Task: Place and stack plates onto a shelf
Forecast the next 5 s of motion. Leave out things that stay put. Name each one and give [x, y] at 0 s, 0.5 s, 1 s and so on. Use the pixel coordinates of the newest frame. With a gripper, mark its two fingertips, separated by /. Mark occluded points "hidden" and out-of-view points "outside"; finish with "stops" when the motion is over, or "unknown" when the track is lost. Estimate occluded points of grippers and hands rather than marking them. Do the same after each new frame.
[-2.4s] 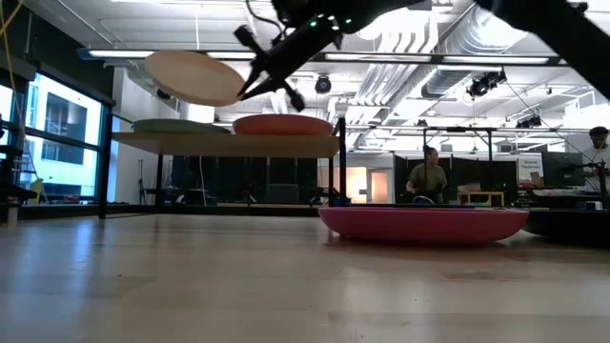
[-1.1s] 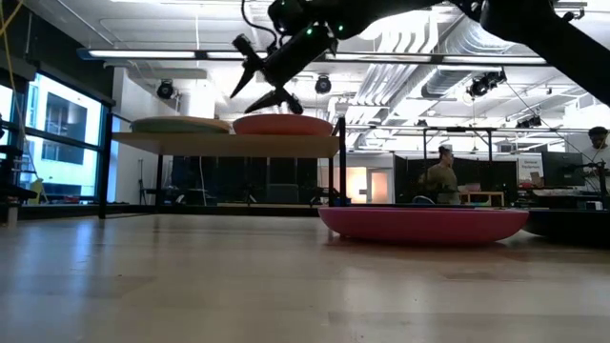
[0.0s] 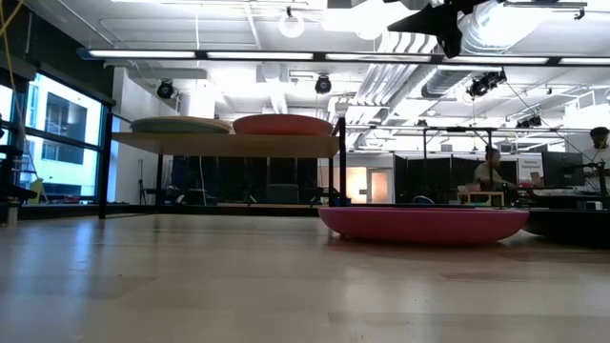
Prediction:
pink plate: [423, 225] [423, 225] [421, 225] [414, 222] [423, 208] [449, 122] [478, 6] hidden [280, 88] [279, 110] [277, 120]
robot's right gripper: [383, 5]/[387, 28] [393, 26]/[398, 48] [475, 196]/[486, 204] [460, 228]/[472, 232] [461, 228]/[463, 229] [458, 143]/[458, 144] [416, 20]/[416, 20] [321, 32]/[321, 32] [323, 109]/[323, 109] [325, 113]/[325, 113] [313, 99]/[325, 109]

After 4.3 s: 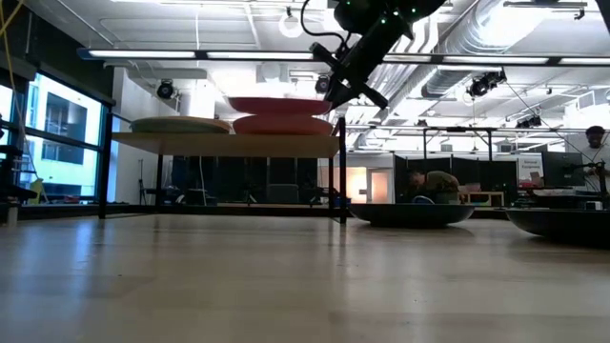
pink plate: [280, 106] [278, 116] [276, 122] stops
black plate: [586, 227] [586, 227] [586, 227] [586, 227] [586, 227] [586, 227] [586, 227] [586, 227] [579, 227] [562, 229] [544, 230]
robot's right gripper: [324, 112]/[324, 112] [318, 107]/[324, 112] [331, 81]/[344, 92] [378, 28]/[385, 49] [386, 5]/[390, 29] [406, 29]/[411, 56] outside outside [607, 221]/[607, 221] [525, 232]/[525, 232] outside

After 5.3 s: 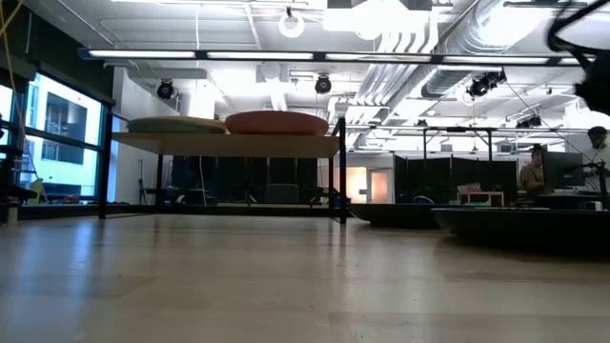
black plate: [534, 231] [521, 230] [508, 229] [469, 119] [447, 15] [437, 8] [369, 10] [279, 45] [271, 88] [273, 102] [277, 108]
robot's right gripper: outside outside outside [548, 88]/[549, 88] [496, 62]/[496, 62] [494, 61]/[494, 62] [411, 47]/[411, 47] [333, 76]/[333, 76] [311, 108]/[311, 108] [318, 110]/[318, 110] [315, 107]/[325, 116]

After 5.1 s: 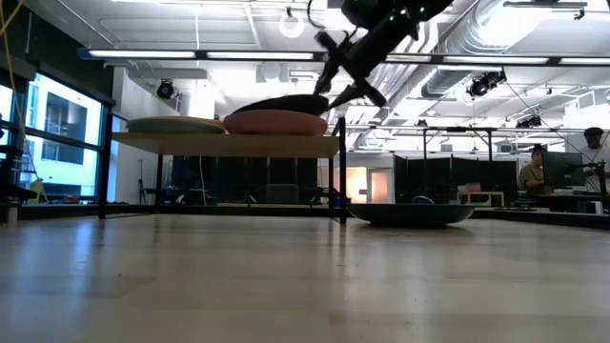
dark green plate: [411, 214] [411, 214] [411, 214] [411, 214] [411, 214] [411, 214] [429, 191] [417, 165] [358, 135] [299, 105] [276, 98]
robot's right gripper: [315, 100]/[326, 111] [336, 79]/[348, 90] [405, 74]/[415, 93] [397, 38]/[401, 60] [479, 174]/[500, 180] [452, 209]/[473, 214] [464, 214]/[466, 214] [500, 129]/[500, 129] [353, 42]/[353, 42] [309, 84]/[309, 84] [316, 97]/[316, 97]

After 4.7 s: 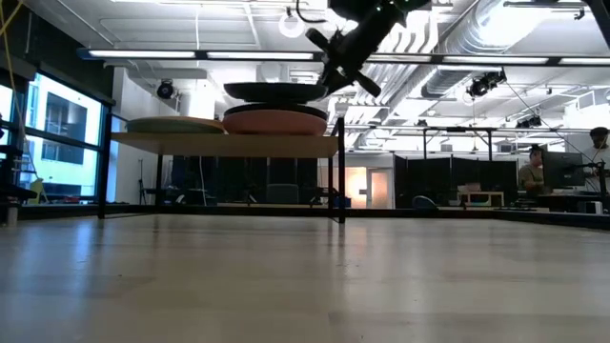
dark green plate: [275, 93] [276, 101] [276, 109] stops
robot's left gripper: outside outside outside outside outside outside outside outside outside outside [174, 31]/[174, 31]
robot's right gripper: [316, 97]/[316, 97] [319, 99]/[319, 99] [311, 91]/[324, 102] [350, 79]/[363, 91] outside/[383, 24] outside outside outside outside outside outside/[383, 1]

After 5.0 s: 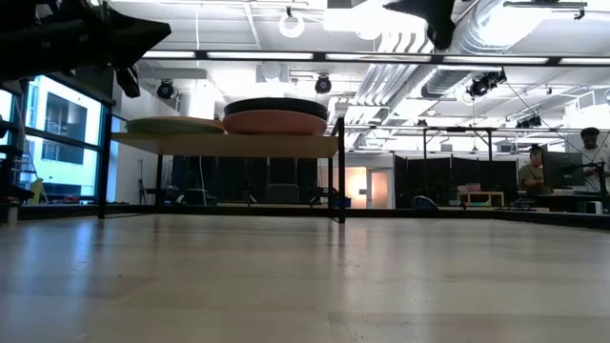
robot's left gripper: [174, 31]/[174, 31] [175, 36]/[175, 36] [176, 39]/[176, 39] [173, 41]/[173, 41] [163, 46]/[163, 46] [166, 90]/[166, 90] stops
robot's right gripper: outside/[383, 1] outside/[450, 15] [467, 20]/[467, 21] [476, 49]/[476, 49] [475, 76]/[475, 76] [486, 76]/[486, 76] [497, 87]/[497, 87] stops

